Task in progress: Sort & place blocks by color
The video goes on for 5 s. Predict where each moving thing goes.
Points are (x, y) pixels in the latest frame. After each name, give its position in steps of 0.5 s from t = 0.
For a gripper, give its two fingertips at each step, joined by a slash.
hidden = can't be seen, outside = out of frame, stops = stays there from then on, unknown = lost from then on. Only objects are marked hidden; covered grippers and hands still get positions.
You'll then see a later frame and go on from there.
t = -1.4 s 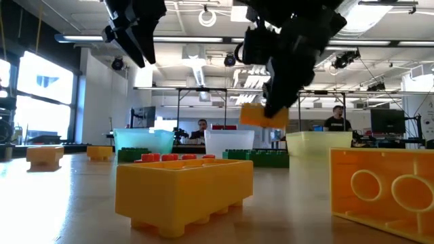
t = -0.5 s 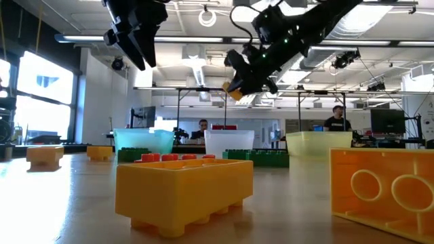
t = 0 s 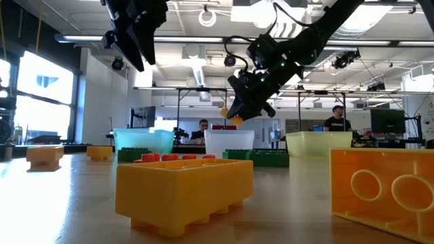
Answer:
green block: (134, 155) (134, 155) (134, 155) (134, 155) (137, 155) (138, 155) (139, 155) (143, 155) (152, 147) (163, 132) (173, 118)
robot's left gripper: (143, 71)/(152, 65) (147, 88)/(141, 85) (135, 121)/(119, 122) (136, 143)/(118, 147) (136, 156)/(121, 160) (137, 157)/(125, 160) (141, 154)/(125, 159) (148, 156)/(130, 161) (148, 158)/(138, 161) (156, 150)/(149, 152) (174, 122)/(171, 124)
robot's right gripper: (227, 118)/(232, 121) (224, 117)/(234, 123) (226, 95)/(235, 102) (227, 84)/(236, 92) (227, 85)/(236, 93) (226, 84)/(235, 93) (225, 84)/(234, 93) (225, 85)/(235, 94) (223, 83)/(233, 94) (214, 71)/(223, 88) (207, 55)/(217, 77)

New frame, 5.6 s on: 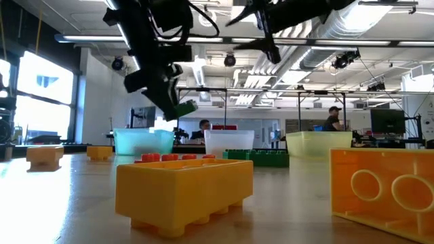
green block: (180, 110) (220, 63) (221, 60) (225, 58) (236, 72) (274, 99) (298, 114) (317, 127) hidden hidden hidden
robot's left gripper: (179, 114)/(176, 116) (216, 69)/(217, 70) (216, 66)/(217, 67) (219, 64)/(221, 65) (218, 63)/(221, 65) (216, 65)/(220, 65) (215, 66)/(219, 66) (214, 67)/(219, 67) (198, 78)/(204, 78) (178, 87)/(184, 87) (176, 88)/(181, 87)
robot's right gripper: (226, 28)/(233, 49) (229, 50)/(240, 69) (223, 42)/(234, 61) (218, 54)/(223, 63) (227, 70)/(231, 75) (276, 95)/(280, 96) (308, 111)/(312, 110) (311, 126)/(316, 125) (310, 124)/(318, 124) (294, 81)/(302, 90) (276, 27)/(286, 47)

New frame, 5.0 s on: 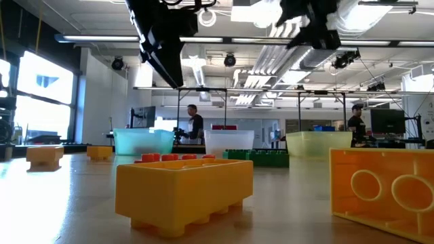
yellow block: (388, 192) (388, 192) (388, 192) (388, 192) (388, 192) (388, 192) (389, 185) (339, 135) (277, 75) (258, 80) (240, 84)
robot's left gripper: (176, 88)/(181, 87) (176, 88)/(179, 87) (176, 88)/(180, 87) (173, 89)/(176, 89) (159, 93)/(160, 94) stops
robot's right gripper: (276, 27)/(286, 47) outside outside outside (291, 26)/(321, 63) (357, 113)/(387, 135) (424, 202)/outside (320, 133)/(332, 137) (271, 81)/(278, 83) (252, 73)/(255, 74) (237, 85)/(239, 86)

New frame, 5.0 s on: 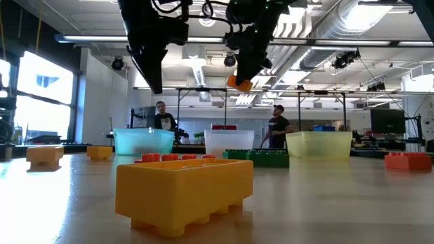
yellow block: (240, 84) (239, 103) (238, 122) hidden hidden hidden hidden hidden hidden hidden hidden
red block: (176, 168) (176, 168) (176, 168) (176, 168) (176, 168) (176, 168) (176, 168) (176, 168) (178, 168) (192, 165) (206, 130)
robot's left gripper: (158, 94)/(159, 94) (156, 94)/(161, 93) (156, 94)/(162, 93) (172, 89)/(175, 86) (177, 69)/(175, 61) (163, 45)/(152, 26) (183, 67)/(169, 47) (187, 132)/(170, 130) (176, 180)/(156, 189) (185, 175)/(179, 179) (205, 130)/(204, 130)
robot's right gripper: (237, 85)/(239, 86) (230, 107)/(232, 108) (235, 123)/(237, 124) (230, 114)/(237, 119) (231, 69)/(238, 78) (224, 44)/(234, 57) (221, 31)/(232, 47) (223, 29)/(234, 45) (227, 35)/(238, 50) (245, 56)/(256, 66) (257, 69)/(265, 78)

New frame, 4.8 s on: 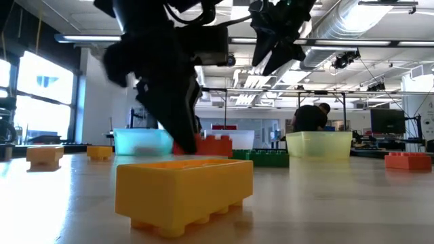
red block: (203, 146) (212, 98) (181, 95) (159, 103) (149, 118) (149, 123) (146, 144) (144, 150) stops
robot's left gripper: (197, 151)/(194, 152) (209, 101)/(211, 99) (177, 95)/(181, 95) (152, 106)/(158, 107) (144, 121)/(149, 121) (143, 122)/(150, 123) (145, 122)/(153, 122) (149, 118)/(156, 118) (156, 103)/(161, 103) (157, 103)/(161, 102) (160, 102)/(163, 101)
robot's right gripper: (254, 67)/(263, 76) (260, 71)/(265, 79) (262, 75)/(266, 82) (262, 73)/(264, 80) (258, 82)/(263, 91) (260, 87)/(266, 98) (267, 102)/(270, 111) (261, 108)/(267, 114) (250, 109)/(258, 112) (278, 122)/(274, 128) (272, 133)/(263, 139)

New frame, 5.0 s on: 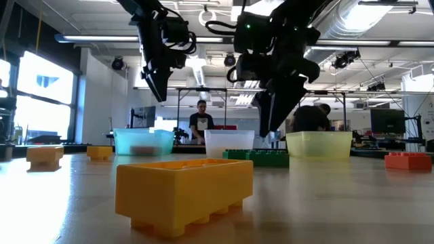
green block: (269, 159) (269, 159) (272, 141) (276, 123) (292, 128) (309, 134) hidden hidden hidden hidden hidden
robot's left gripper: (160, 102)/(163, 101) (161, 102)/(165, 101) (161, 102)/(165, 101) (162, 102)/(165, 101) (162, 102)/(165, 101) (162, 102)/(166, 101) (166, 101)/(170, 100) (160, 102)/(168, 101) (149, 101)/(160, 100) (135, 96)/(144, 96) (114, 90)/(127, 92)
robot's right gripper: (272, 132)/(263, 137) (270, 163)/(263, 164) (271, 159)/(269, 161) (273, 126)/(274, 126) (296, 125)/(300, 125) (311, 134)/(316, 134) (310, 139)/(319, 137) (300, 127)/(311, 127) (287, 111)/(298, 112) (285, 109)/(294, 110) (282, 107)/(289, 109)

